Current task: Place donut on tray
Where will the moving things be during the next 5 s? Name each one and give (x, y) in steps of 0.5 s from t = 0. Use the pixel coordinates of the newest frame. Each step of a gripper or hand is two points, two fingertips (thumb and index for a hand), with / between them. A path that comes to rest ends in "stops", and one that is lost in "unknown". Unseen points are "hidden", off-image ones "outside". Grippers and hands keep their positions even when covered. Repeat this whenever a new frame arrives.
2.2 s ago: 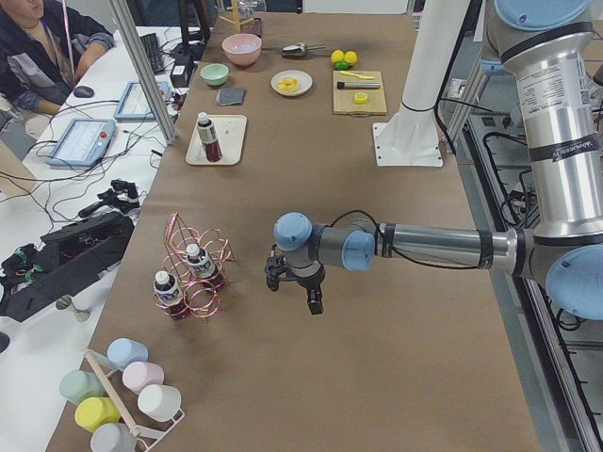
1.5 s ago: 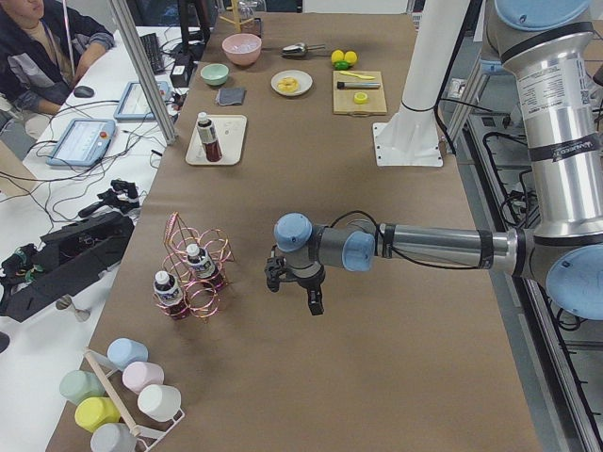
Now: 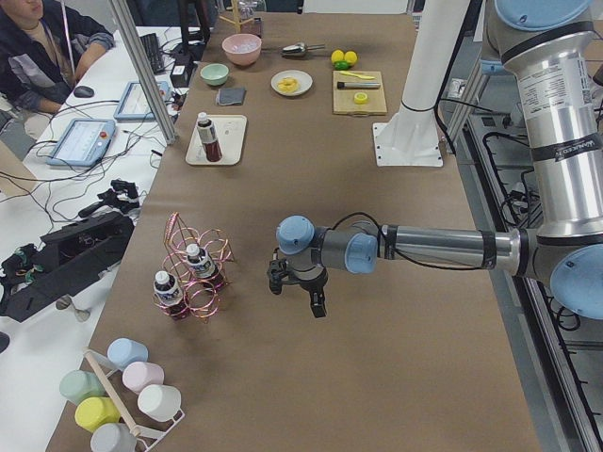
white plate: (291, 83) (291, 83) (291, 83) (291, 83) (291, 83) (291, 83) (293, 84) (280, 85) (265, 87) (248, 92) (227, 108)
yellow donut: (288, 84) (288, 84) (288, 84) (288, 84) (288, 84) (288, 84) (289, 85) (275, 87) (260, 89) (243, 95) (221, 111)
robot's right gripper: (303, 22)/(303, 15) (297, 42)/(299, 34) (299, 61)/(301, 54) (299, 73)/(302, 67) (301, 78)/(304, 72) (302, 81)/(305, 77) (304, 80)/(304, 80) (303, 76)/(303, 76) (293, 73)/(293, 73) (269, 84)/(269, 83) (248, 103)/(249, 103)

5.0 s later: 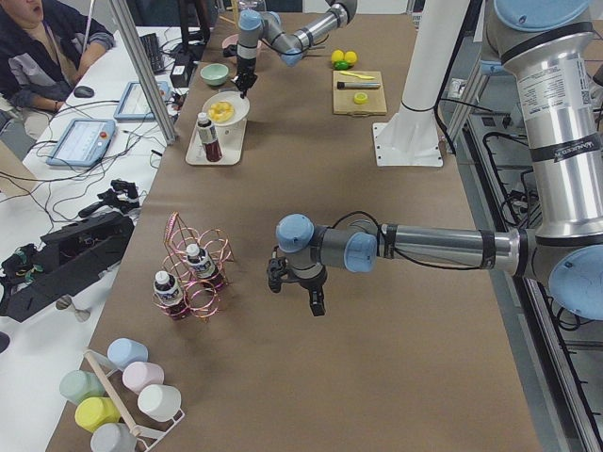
white plate: (226, 108) (222, 117) (217, 125) (217, 129) stops
yellow donut: (220, 111) (217, 119) (213, 126) stops
hand on the right: (76, 71)/(73, 79) (77, 70)/(74, 79) (78, 70)/(75, 79) (71, 62)/(68, 74) stops
robot's right gripper: (248, 103)/(249, 103) (241, 115)/(241, 114) (240, 121)/(241, 121) (240, 124)/(243, 123) (237, 115)/(250, 110) (249, 90)/(260, 82) (268, 60)/(275, 51) (286, 37)/(288, 27) (299, 21)/(298, 13) (305, 18)/(305, 9) (306, 18)/(306, 9)

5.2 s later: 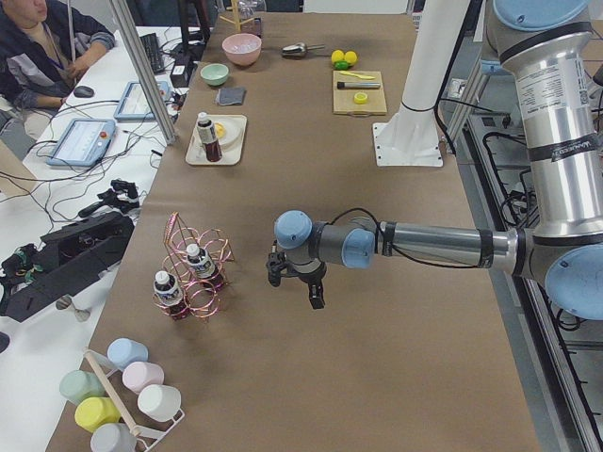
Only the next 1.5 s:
hand on the left: outside (25, 35)/(30, 39) (17, 31)/(21, 30) (9, 28)/(12, 22)

